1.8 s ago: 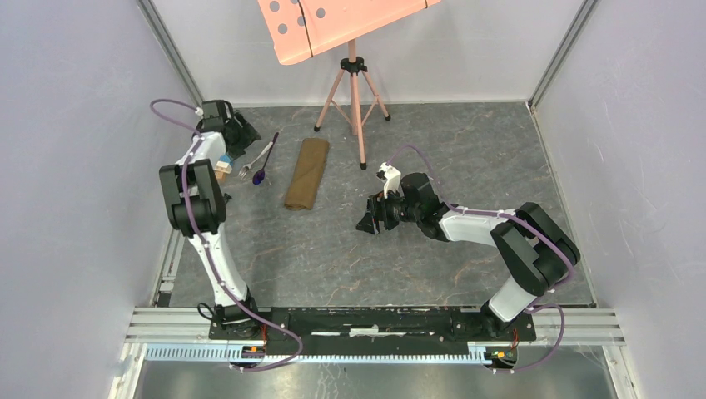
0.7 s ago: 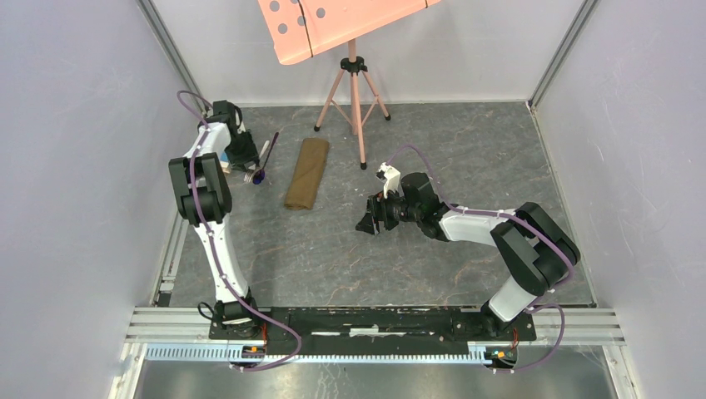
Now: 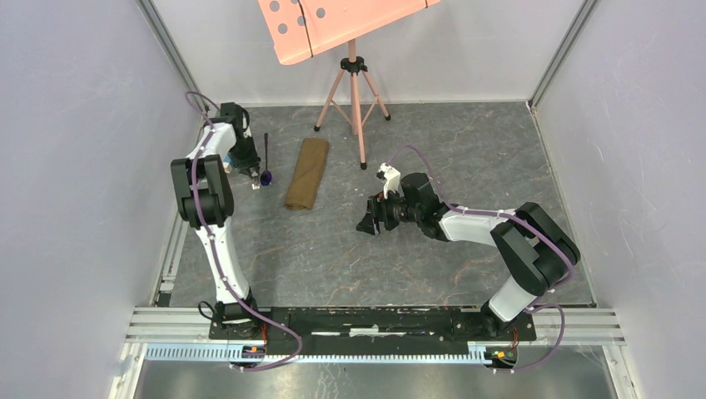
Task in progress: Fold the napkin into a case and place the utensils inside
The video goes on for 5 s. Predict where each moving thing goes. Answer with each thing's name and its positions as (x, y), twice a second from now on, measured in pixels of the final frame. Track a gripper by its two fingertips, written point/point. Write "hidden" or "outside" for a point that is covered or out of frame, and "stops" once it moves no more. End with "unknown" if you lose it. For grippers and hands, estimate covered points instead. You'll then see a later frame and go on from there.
silver fork: (255, 166) (264, 168) (288, 171) (296, 161) (293, 153) (289, 154) (293, 158) (310, 164) (330, 184) (327, 208) (326, 206)
robot's left gripper: (254, 175)/(258, 173) (264, 178)/(268, 176) (283, 174)/(285, 172) (316, 173)/(317, 174) (307, 165)/(309, 167) (306, 164)/(309, 166) (306, 165)/(309, 168) (296, 182)/(310, 189) (315, 202)/(329, 200) (331, 211)/(332, 212) (331, 209)/(331, 209)
robot's right gripper: (358, 226)/(371, 218) (358, 226)/(371, 216) (351, 222)/(365, 212) (341, 197)/(343, 206) (330, 176)/(320, 192) (314, 165)/(308, 174) (310, 171)/(310, 171) (346, 145)/(346, 145) (340, 169)/(340, 169) (333, 187)/(333, 187) (335, 188)/(341, 181)

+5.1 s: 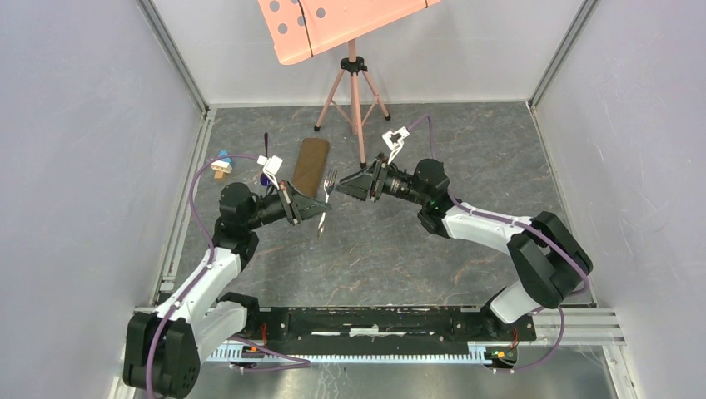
silver fork: (327, 203) (327, 198) (315, 163) (305, 137) (305, 137) (306, 147) (304, 155) (302, 162) stops
robot's left gripper: (331, 205)/(331, 205) (331, 198)/(331, 198) (296, 202)/(304, 189) (289, 216)/(299, 200) (291, 213)/(296, 200) stops
robot's right gripper: (336, 186)/(340, 181) (331, 177)/(332, 176) (320, 144)/(320, 144) (309, 115)/(309, 115) (309, 120)/(309, 120) (310, 131)/(310, 131) (310, 137)/(310, 137) (309, 145)/(309, 145) (309, 153)/(309, 153) (308, 157)/(309, 157) (307, 158)/(310, 159)

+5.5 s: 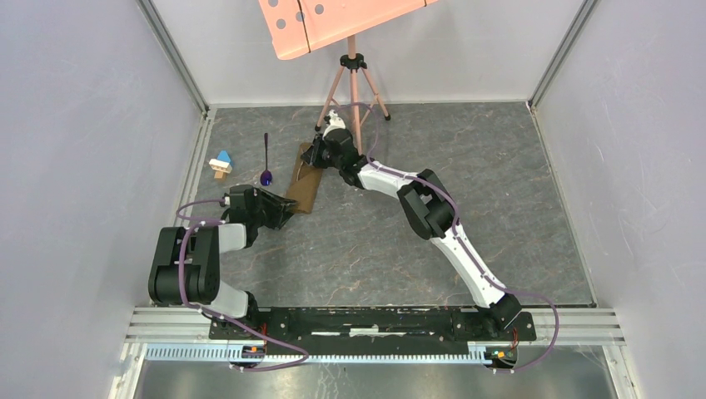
purple spoon: (266, 160) (266, 160) (266, 160) (266, 160) (266, 165) (266, 179) (269, 199) (256, 213) stops
robot's left gripper: (292, 212)/(296, 202) (291, 212)/(296, 200) (274, 207)/(286, 189) (255, 172)/(270, 161) (264, 165)/(275, 162) (267, 184)/(267, 184) (270, 204)/(270, 204) (268, 200)/(274, 198) (246, 226)/(265, 218) (243, 238)/(263, 232) (255, 233)/(258, 232)
robot's right gripper: (303, 157)/(304, 157) (301, 158)/(305, 158) (298, 145)/(311, 142) (326, 177)/(340, 169) (347, 199)/(360, 190) (349, 198)/(361, 188) (351, 209)/(363, 199) (342, 217)/(353, 207) (338, 220)/(348, 209) stops

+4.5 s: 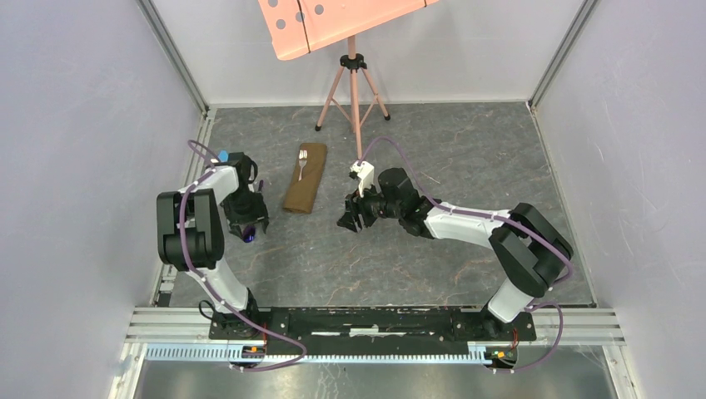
purple spoon: (255, 212) (252, 209) (254, 211) (265, 213) (263, 213) (262, 213) (260, 213) (260, 212) (270, 208) (280, 205) (288, 206)
robot's left gripper: (243, 238)/(263, 232) (255, 233)/(259, 232) (263, 234)/(265, 233) (268, 227)/(268, 227) (263, 234)/(274, 228) (263, 239)/(275, 232) (267, 232)/(267, 232) (275, 218)/(275, 218) (286, 206)/(286, 206) (293, 201)/(293, 201) (295, 201)/(295, 201)
robot's right gripper: (338, 222)/(348, 211) (338, 221)/(347, 210) (338, 221)/(347, 210) (335, 228)/(345, 217) (333, 229)/(342, 218) (333, 229)/(342, 218) (333, 229)/(342, 218) (330, 234)/(339, 220) (298, 238)/(307, 216) (293, 217)/(304, 200) (294, 199)/(294, 199)

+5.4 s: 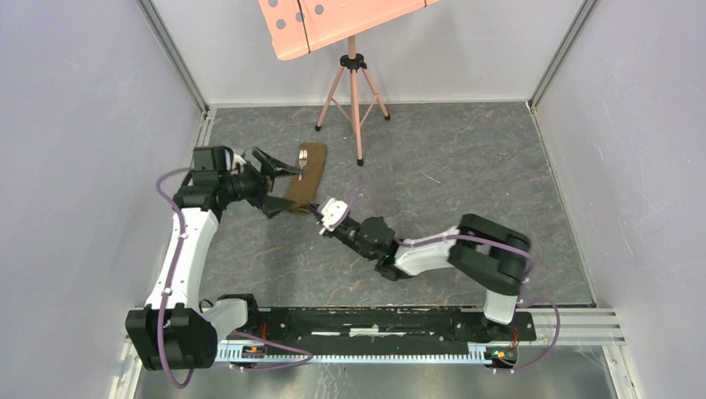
purple spoon: (293, 207) (325, 215) (328, 229) (329, 238) (334, 230) (337, 223) (338, 216) (330, 204) (321, 147) (314, 139) (314, 143)
robot's left gripper: (295, 200)/(301, 172) (310, 206)/(325, 200) (332, 231)/(343, 230) (341, 236)/(341, 236) (343, 228)/(343, 228) (346, 220)/(346, 220) (347, 217)/(347, 217) (337, 209)/(341, 207) (288, 217)/(298, 203) (293, 219)/(296, 213) (297, 223)/(299, 218)
robot's right gripper: (308, 201)/(308, 201) (342, 201)/(342, 201) (349, 212)/(349, 212) (348, 209)/(348, 209) (357, 204)/(358, 203) (355, 194)/(355, 194) (347, 195)/(348, 196) (339, 181)/(339, 181) (330, 125)/(330, 125) (322, 120)/(322, 120) (321, 123)/(321, 123)

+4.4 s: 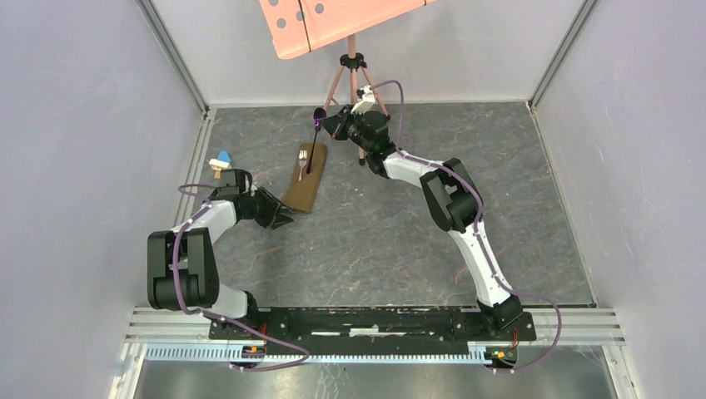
silver fork: (301, 169) (301, 170) (301, 173) (302, 175) (305, 181) (307, 187) (312, 194) (317, 200) (317, 201) (317, 205) (318, 208)
purple spoon: (314, 139) (314, 142) (316, 147) (319, 153) (318, 165) (317, 177) (316, 188) (316, 195) (316, 197) (317, 203) (318, 209)
brown folded napkin: (306, 177) (306, 179) (306, 182) (307, 185) (308, 191) (309, 198) (312, 206) (316, 213) (316, 214) (317, 218) (318, 222)
robot's left gripper: (293, 219)/(296, 212) (297, 224)/(299, 219) (297, 224)/(300, 217) (297, 227)/(300, 221) (296, 234)/(298, 228) (294, 237)/(297, 232) (294, 239)/(296, 236) (287, 248)/(294, 235) (302, 218)/(303, 218) (306, 238)/(306, 238) (302, 241)/(303, 238)
robot's right gripper: (322, 120)/(322, 120) (321, 123)/(321, 123) (325, 134)/(325, 134) (327, 138)/(327, 138) (328, 150)/(328, 150) (328, 163)/(328, 163) (327, 178)/(327, 178) (327, 183)/(327, 183) (328, 184)/(328, 184) (333, 186)/(333, 186) (331, 197)/(331, 197)

